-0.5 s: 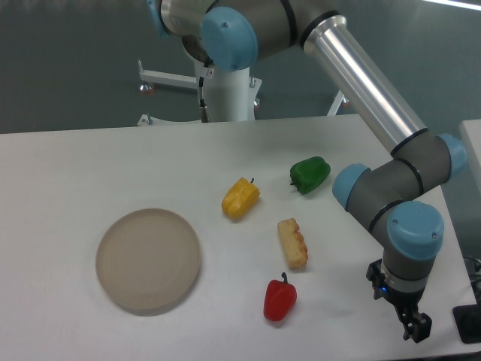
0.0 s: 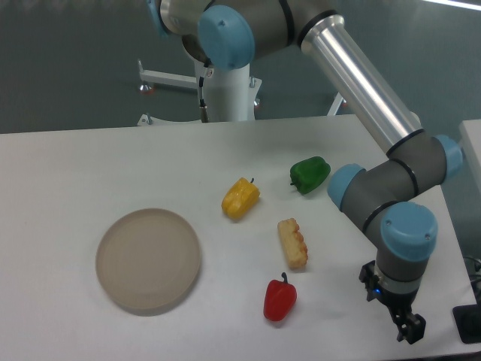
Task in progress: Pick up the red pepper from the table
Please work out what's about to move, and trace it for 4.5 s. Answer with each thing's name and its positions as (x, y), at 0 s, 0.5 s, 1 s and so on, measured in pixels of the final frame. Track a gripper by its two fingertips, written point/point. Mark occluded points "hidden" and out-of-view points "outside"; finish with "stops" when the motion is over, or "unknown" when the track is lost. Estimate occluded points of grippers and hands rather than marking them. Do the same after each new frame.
gripper: (405, 336)/(375, 298) (378, 335)/(343, 301) (344, 297)/(301, 278) (312, 275)/(269, 271) (312, 287)/(269, 278) (305, 297)/(264, 285) (304, 302)/(264, 290) (302, 304)/(262, 292) (294, 305)/(267, 296) (294, 304)/(271, 297)

